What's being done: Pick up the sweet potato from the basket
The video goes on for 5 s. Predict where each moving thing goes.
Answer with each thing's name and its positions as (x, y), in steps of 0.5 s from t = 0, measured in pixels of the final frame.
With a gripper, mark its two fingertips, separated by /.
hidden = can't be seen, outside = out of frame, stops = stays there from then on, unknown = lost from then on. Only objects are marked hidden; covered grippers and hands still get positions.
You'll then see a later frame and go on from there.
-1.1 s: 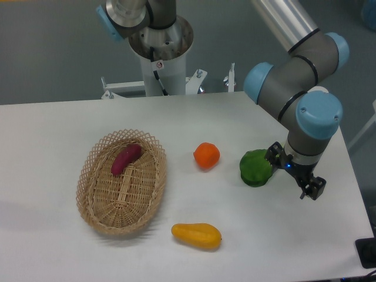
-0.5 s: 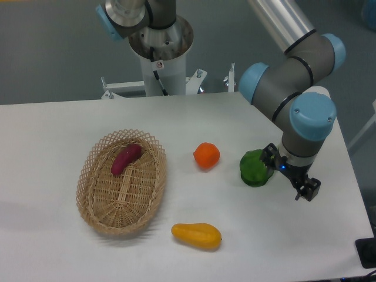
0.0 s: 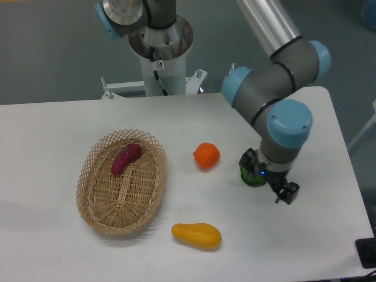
purple sweet potato: (126, 159) (126, 159) (126, 159) (126, 159) (126, 159) (126, 159) (126, 159) (128, 160) (139, 164) (162, 174) (219, 180)
gripper: (278, 200)/(251, 177) (237, 193)/(213, 169) (184, 180)/(159, 159) (144, 175)/(121, 154) (136, 169)/(112, 151) (133, 169)/(109, 152) (134, 169)/(110, 153) (128, 168)/(116, 160) (130, 169)/(124, 165) (158, 181)/(151, 178) (214, 189)/(207, 185)

